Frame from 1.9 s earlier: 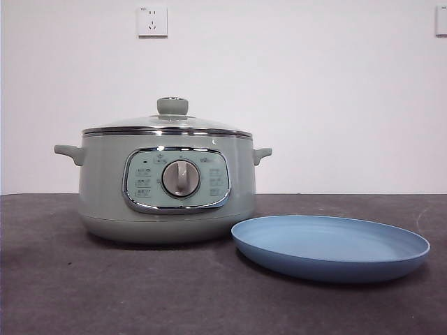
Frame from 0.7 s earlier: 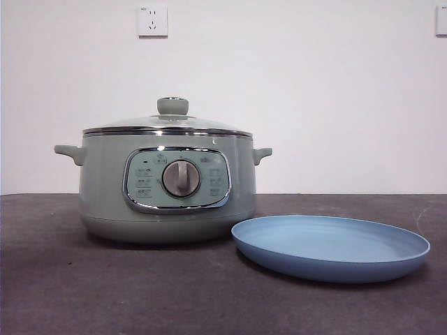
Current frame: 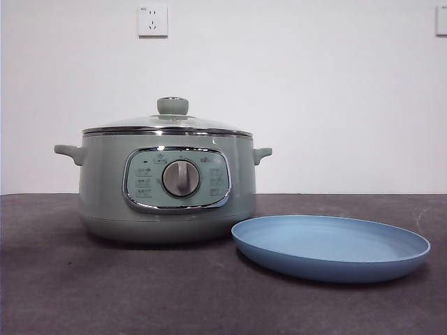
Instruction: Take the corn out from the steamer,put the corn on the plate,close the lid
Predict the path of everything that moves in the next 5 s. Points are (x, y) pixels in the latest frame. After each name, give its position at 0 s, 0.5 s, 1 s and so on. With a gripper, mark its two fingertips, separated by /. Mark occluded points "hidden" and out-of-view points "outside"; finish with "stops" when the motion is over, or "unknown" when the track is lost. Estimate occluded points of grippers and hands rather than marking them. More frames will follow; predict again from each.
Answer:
glass lid with knob: (168, 121) (168, 121) (168, 121) (168, 121) (168, 121) (168, 121) (168, 121) (167, 115) (152, 65) (126, 8) hidden
left gripper: outside (69, 23)/(102, 6) (130, 65)/(171, 41) (158, 101)/(198, 90) (162, 114)/(200, 109) (166, 114)/(193, 112) (168, 114)/(191, 113) (167, 108)/(190, 106) (164, 79)/(189, 77) outside outside
right gripper: outside outside (401, 0)/(422, 6) (401, 0)/(422, 8) (401, 0)/(422, 8) (401, 0)/(422, 8) (401, 0)/(422, 8) (401, 0)/(422, 8) (384, 0)/(408, 7) (319, 0)/(352, 15) (227, 8)/(271, 45)

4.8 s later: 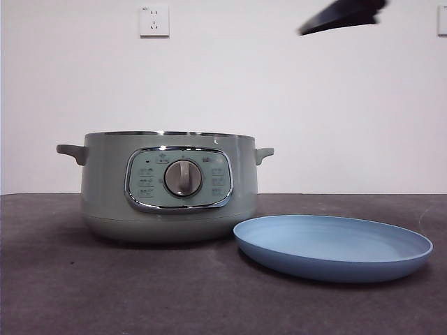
glass lid with knob: hidden hidden hidden hidden hidden hidden hidden hidden hidden (147, 52) (160, 84)
yellow corn cob: hidden hidden hidden hidden hidden (249, 32) (319, 147) (342, 220) (340, 237) stops
left gripper: outside outside outside outside outside outside outside outside outside (143, 21)/(175, 25) (158, 65)/(186, 66)
right gripper: (258, 0)/(298, 33) (179, 37)/(229, 73) (139, 128)/(195, 139) (146, 189)/(199, 193) (152, 183)/(187, 187) (217, 34)/(247, 23) (283, 141)/(312, 134) (306, 209)/(334, 207) (296, 181)/(346, 193) (364, 61)/(401, 85) outside

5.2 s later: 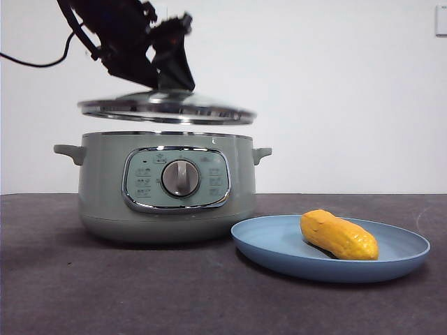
glass lid with knob: (168, 104) (159, 117) (160, 119) (165, 119) (168, 119) stops
left gripper: (168, 91)/(193, 90) (160, 106)/(185, 107) (161, 111)/(186, 111) (165, 111)/(190, 111) (167, 113)/(192, 112) (170, 115)/(194, 114) (166, 115)/(198, 114) (146, 81)/(183, 73) (127, 45)/(166, 31) outside outside

